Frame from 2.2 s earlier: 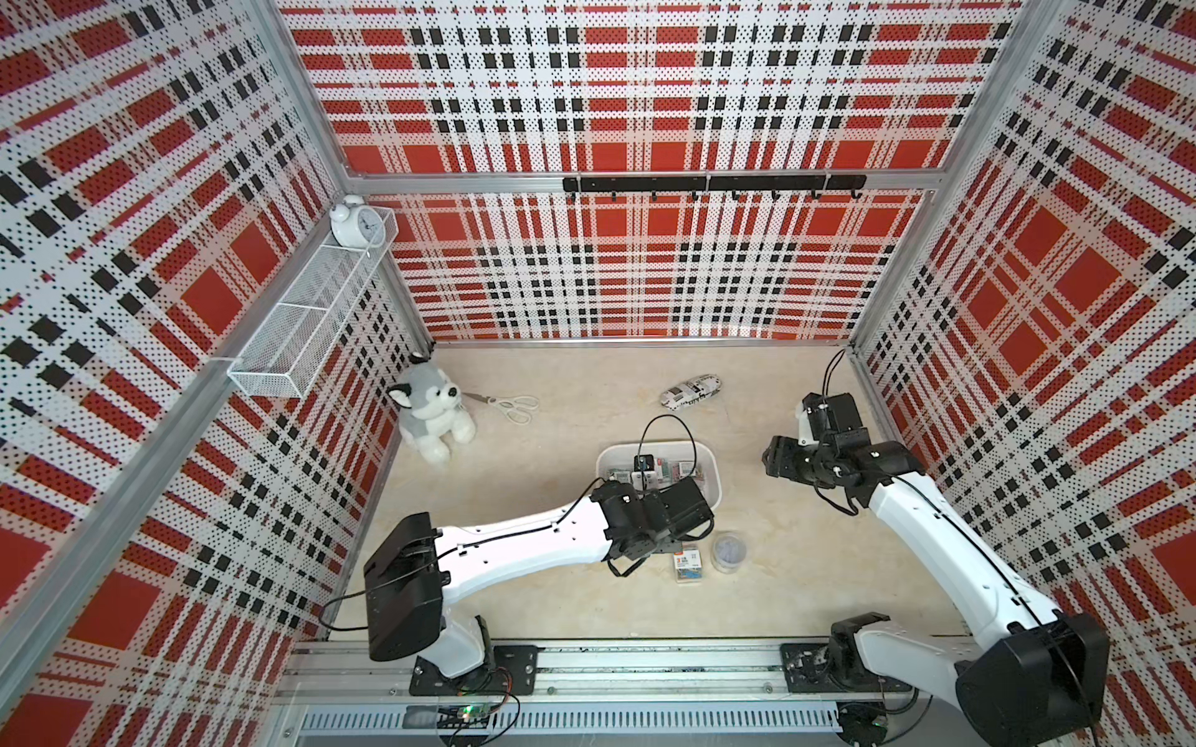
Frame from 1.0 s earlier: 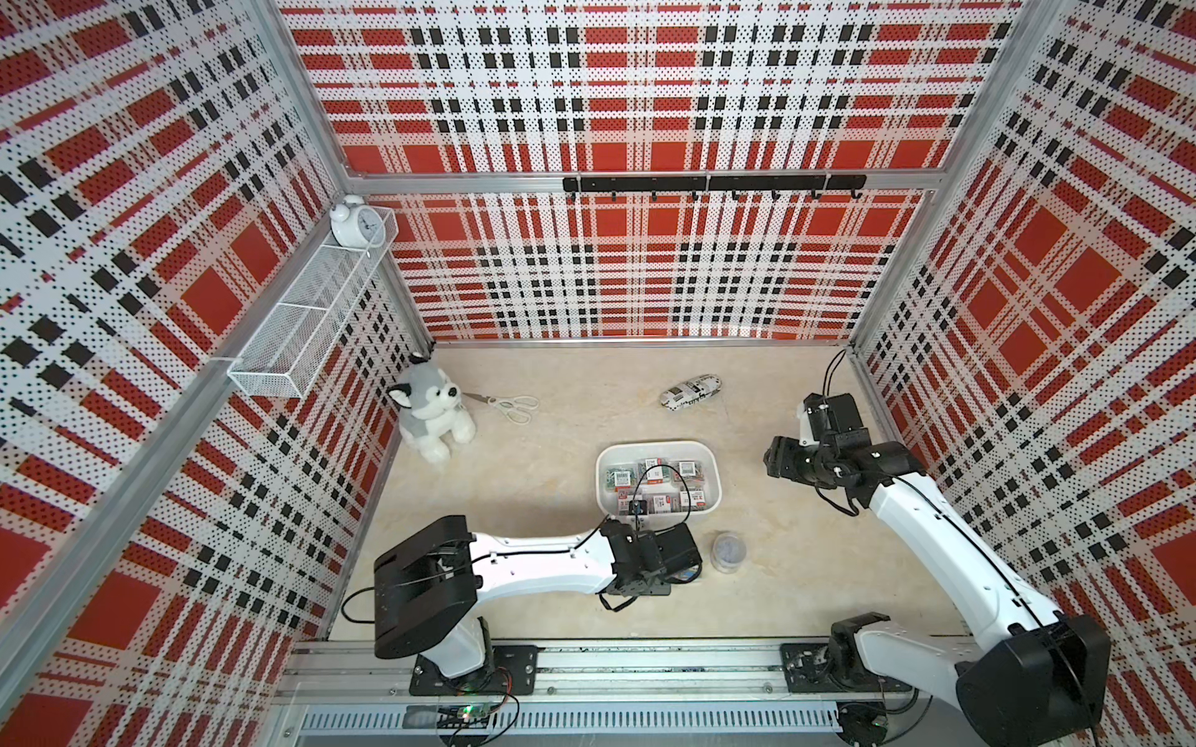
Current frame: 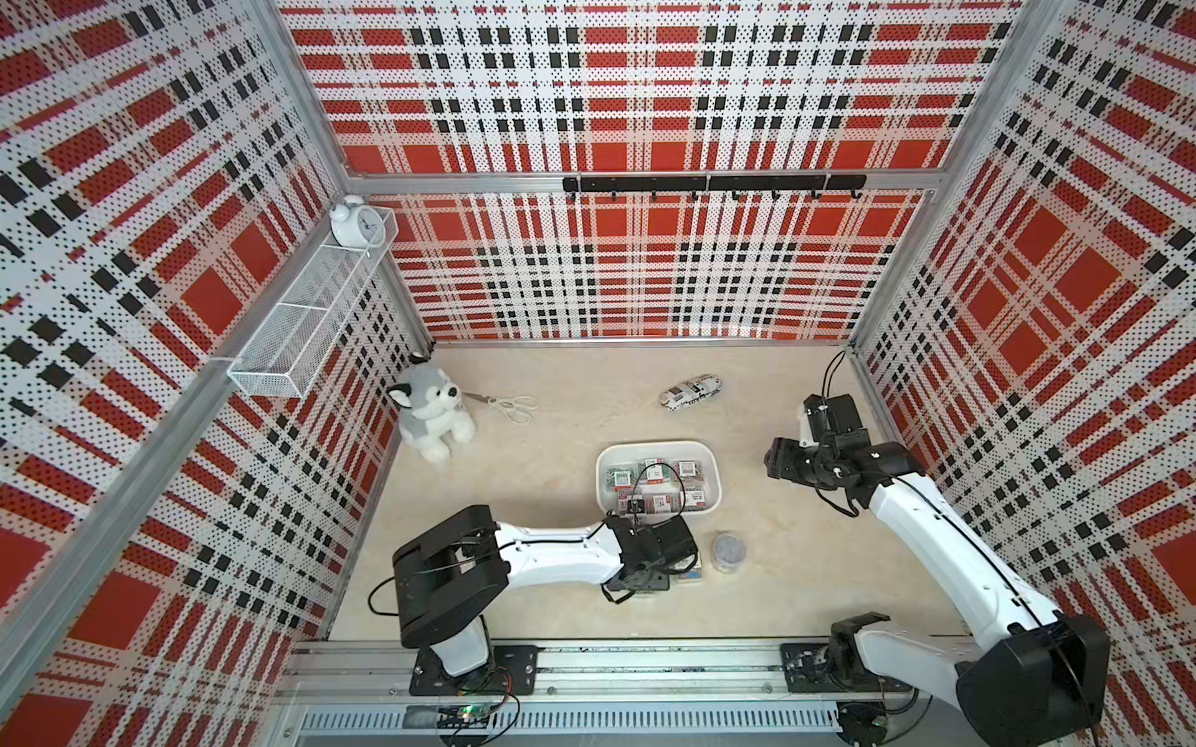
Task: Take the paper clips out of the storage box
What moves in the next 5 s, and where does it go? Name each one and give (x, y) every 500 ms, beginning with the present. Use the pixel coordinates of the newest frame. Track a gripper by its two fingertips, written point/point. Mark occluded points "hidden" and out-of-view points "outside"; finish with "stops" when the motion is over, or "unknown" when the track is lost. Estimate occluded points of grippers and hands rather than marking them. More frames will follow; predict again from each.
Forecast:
robot's left gripper: (626, 574)/(658, 573) (627, 570)/(657, 569) (634, 559)/(663, 557) (634, 563)/(663, 561) (631, 564)/(665, 562) (631, 532)/(669, 529) (562, 441)/(592, 430) (500, 441)/(530, 429) (489, 466)/(519, 455) stops
robot's right gripper: (767, 459)/(799, 467) (767, 462)/(799, 469) (767, 463)/(799, 470) (767, 463)/(799, 470) (767, 463)/(798, 471) (767, 463)/(799, 471) (759, 444)/(789, 450) (690, 455)/(720, 453) (669, 464)/(698, 462) (654, 465)/(682, 461) (643, 469)/(668, 453)

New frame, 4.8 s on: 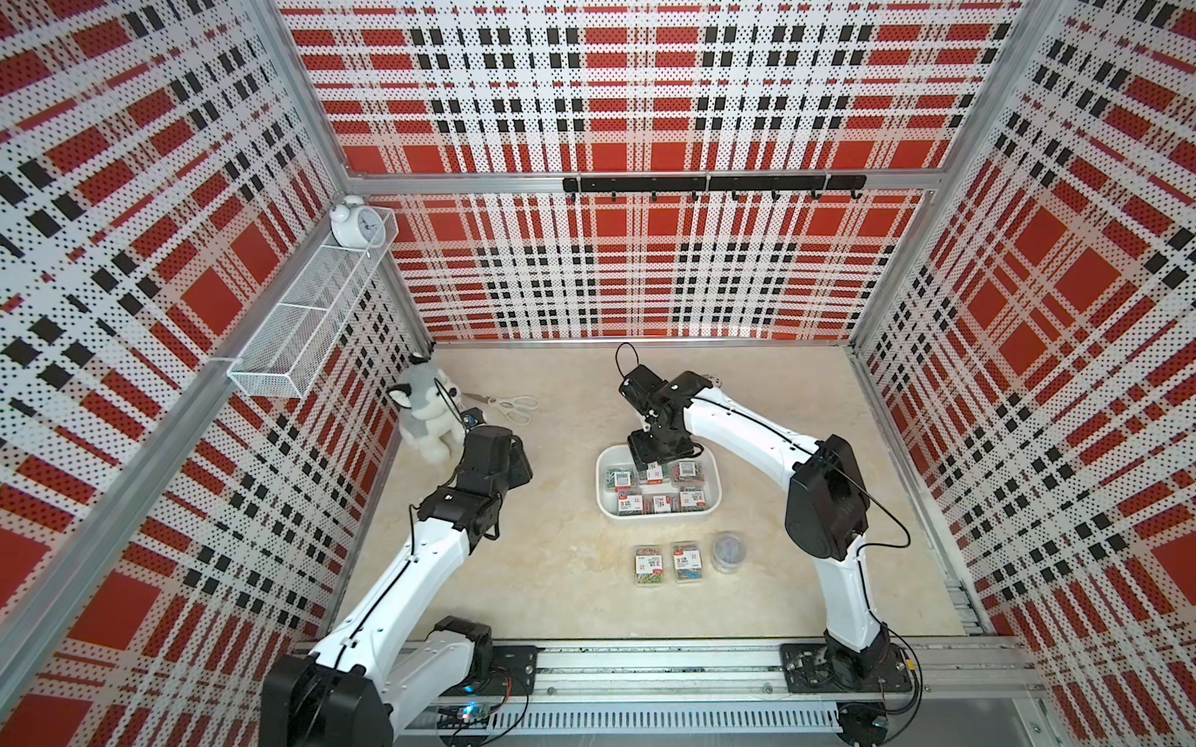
robot's right gripper: (640, 465)/(669, 456) (660, 487)/(675, 459) (655, 482)/(654, 453) (652, 489)/(649, 463) (654, 489)/(651, 460) (652, 486)/(649, 463) (652, 485)/(650, 463) (653, 464)/(655, 440) (638, 442)/(647, 419) (623, 449)/(643, 431) (599, 486)/(626, 477)

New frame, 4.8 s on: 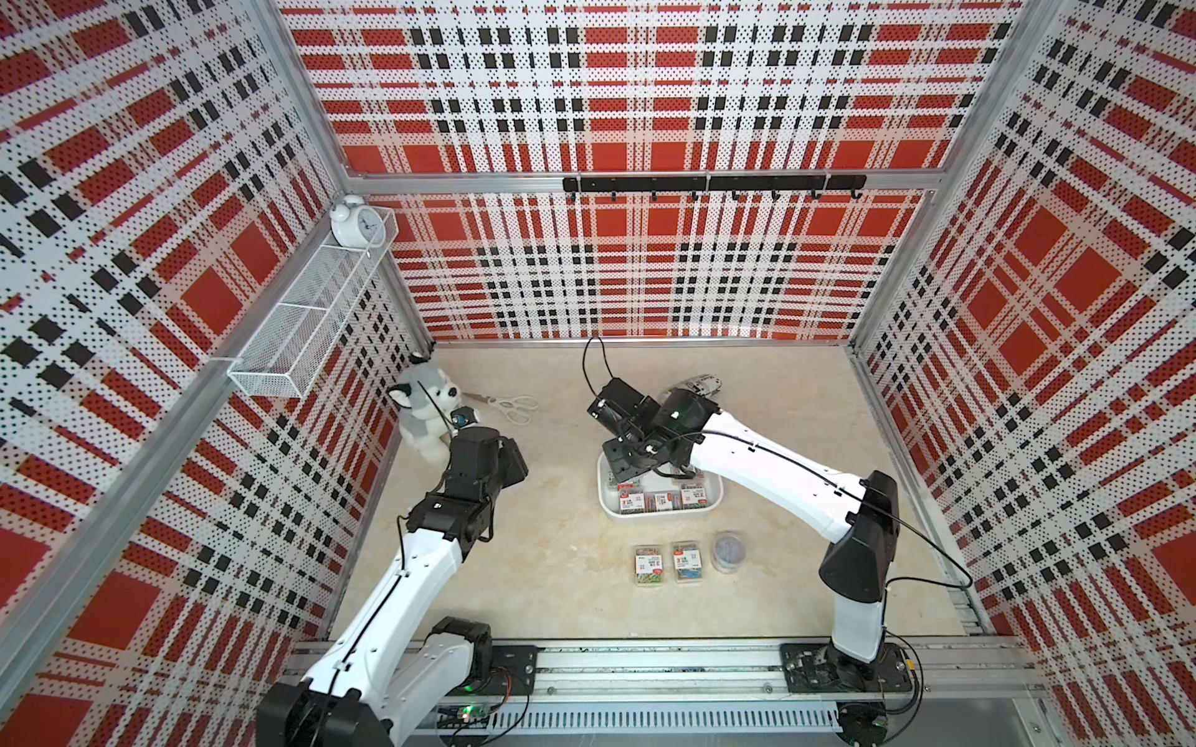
robot's right gripper: (614, 464)/(640, 453) (599, 522)/(627, 515) (579, 559)/(607, 552) (577, 571)/(605, 566) (586, 577)/(614, 573) (595, 571)/(622, 568) stops

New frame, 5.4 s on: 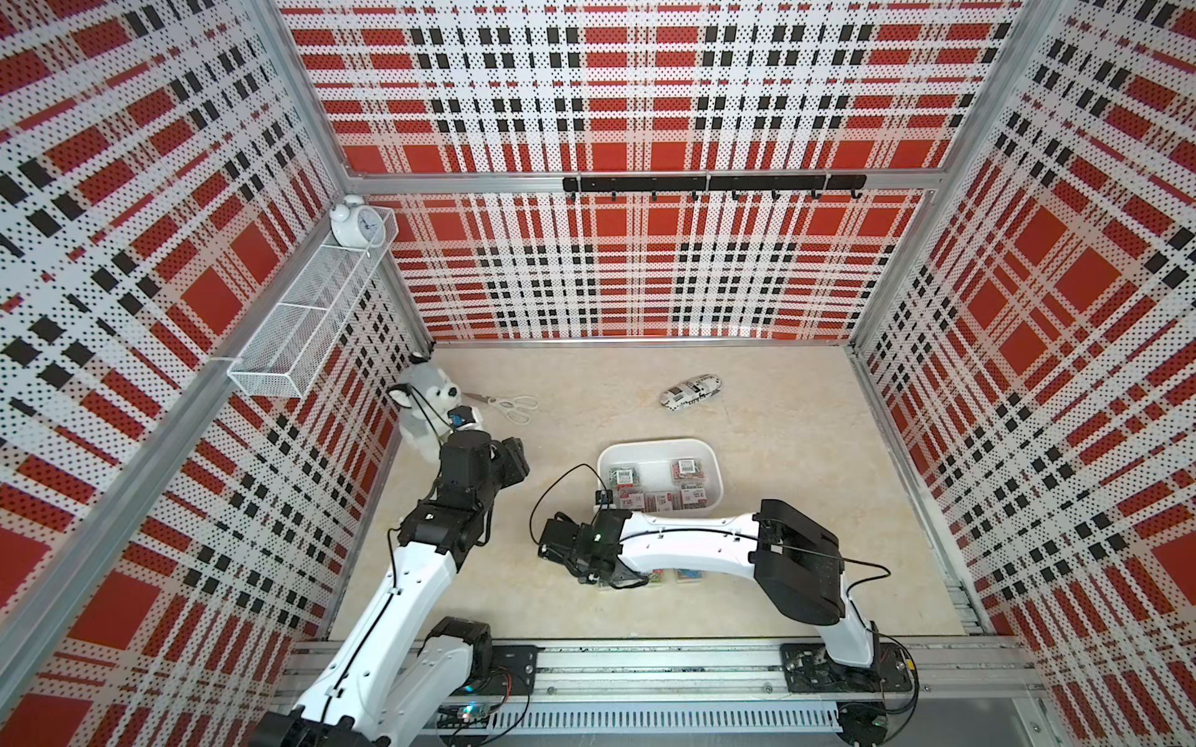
robot's left gripper: (490, 454)/(519, 443) (489, 454)/(518, 442) (502, 455)/(530, 445) (625, 426)/(656, 425) (650, 430)/(679, 442) (649, 419)/(670, 443) (651, 432)/(670, 456) (641, 462)/(659, 492) (637, 470)/(654, 501) (654, 482)/(668, 514) (655, 491)/(667, 523)
robot's right gripper: (594, 561)/(625, 559) (594, 506)/(629, 504) (701, 430)/(725, 431) (762, 428)/(788, 435) (775, 434)/(799, 440) (768, 426)/(791, 432) (764, 409)/(787, 416) (755, 426)/(777, 434) (751, 440)/(772, 447) (749, 442)/(770, 449) (749, 451)/(771, 457)

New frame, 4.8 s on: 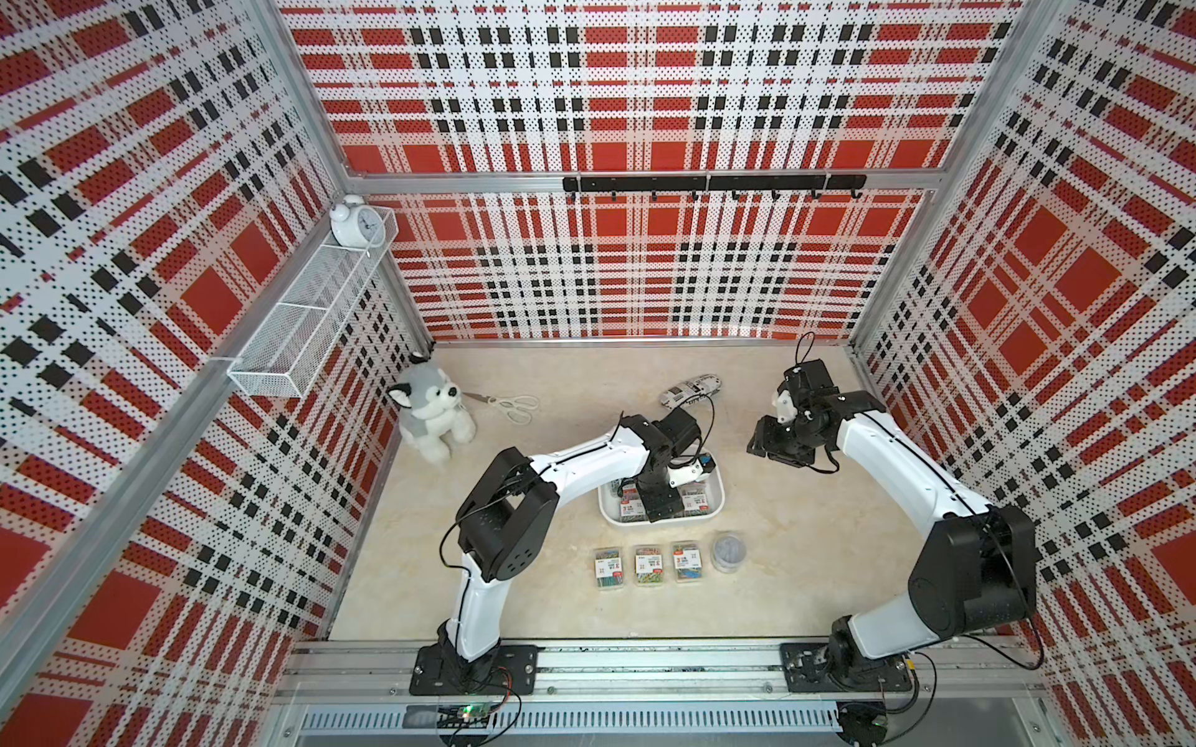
robot's left gripper: (655, 487)/(668, 520) (656, 483)/(667, 515) (653, 478)/(665, 508) (651, 487)/(662, 515) (648, 451)/(659, 477) (657, 430)/(670, 458) (666, 467)/(677, 493) (663, 475)/(674, 502) (659, 477)/(669, 505) (660, 478)/(670, 506) (663, 465)/(672, 491)
robot's right gripper: (749, 449)/(771, 456) (749, 451)/(771, 457) (748, 452)/(770, 459) (745, 455)/(767, 461) (743, 451)/(765, 457) (741, 450)/(763, 457) (739, 450)/(761, 456) (731, 449)/(750, 456) (714, 476)/(734, 482) (720, 479)/(723, 480) (717, 474)/(721, 474)

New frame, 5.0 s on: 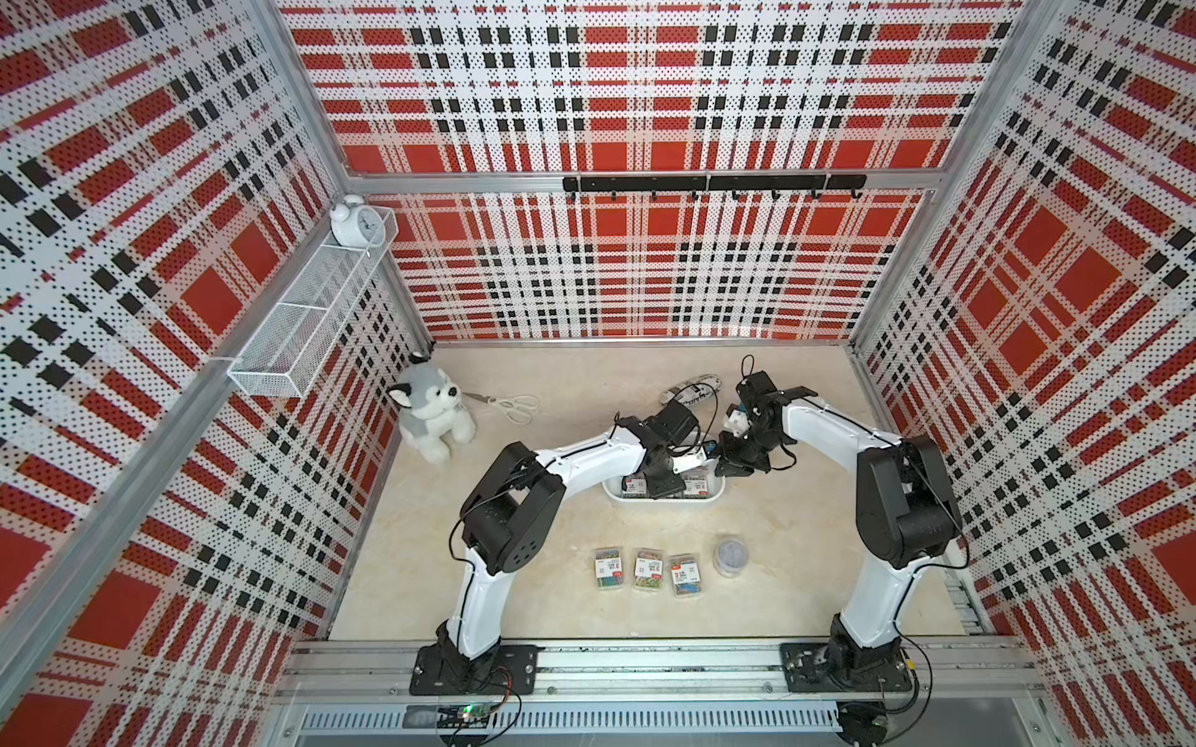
robot's left gripper: (663, 465)/(672, 491) (661, 462)/(669, 491) (663, 474)/(672, 503) (665, 470)/(673, 501) (665, 467)/(673, 498) (648, 463)/(662, 488) (621, 453)/(646, 463) (626, 484)/(656, 483) (611, 476)/(642, 471) stops

